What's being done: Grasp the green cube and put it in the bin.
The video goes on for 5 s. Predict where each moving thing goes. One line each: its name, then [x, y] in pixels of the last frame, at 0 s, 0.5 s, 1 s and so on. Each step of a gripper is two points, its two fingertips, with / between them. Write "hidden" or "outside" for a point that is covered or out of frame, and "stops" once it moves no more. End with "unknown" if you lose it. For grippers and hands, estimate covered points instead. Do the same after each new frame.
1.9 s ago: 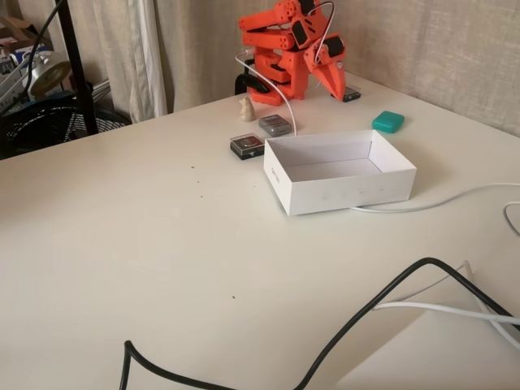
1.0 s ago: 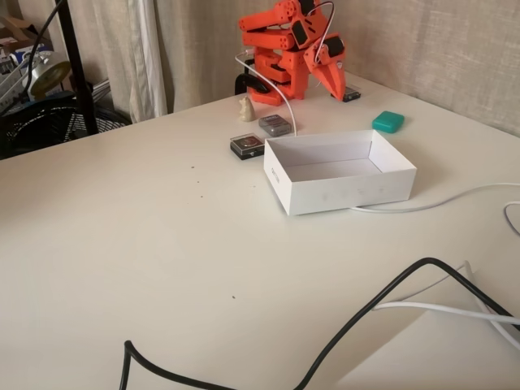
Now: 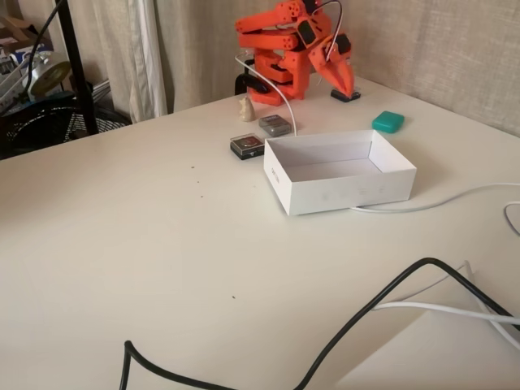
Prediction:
teal green block: [388, 122] [388, 122] [388, 122] [388, 122] [388, 122] [389, 122] [390, 123] [386, 122] [383, 121] [410, 112] [406, 103]
orange robot gripper: [349, 97]/[352, 96] [354, 93]/[357, 92] [355, 90]/[365, 84] [359, 83]/[400, 61] [360, 105]/[409, 104] [366, 116]/[415, 117] [370, 122]/[415, 126] [372, 121]/[403, 128] [372, 120]/[399, 128] [400, 114]/[429, 115] [395, 100]/[430, 89]

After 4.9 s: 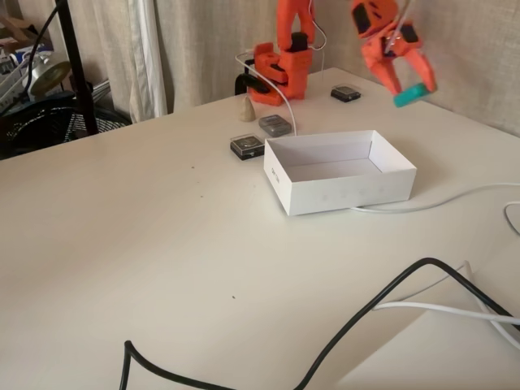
teal green block: [411, 95] [383, 133] [356, 171] [350, 179] stops
orange robot gripper: [400, 97]/[433, 90] [378, 111]/[417, 85] [356, 126]/[401, 79] [403, 48]/[424, 16] [376, 64]/[406, 11] [346, 90]/[372, 66] [339, 98]/[346, 94] [339, 99]/[341, 97] stops

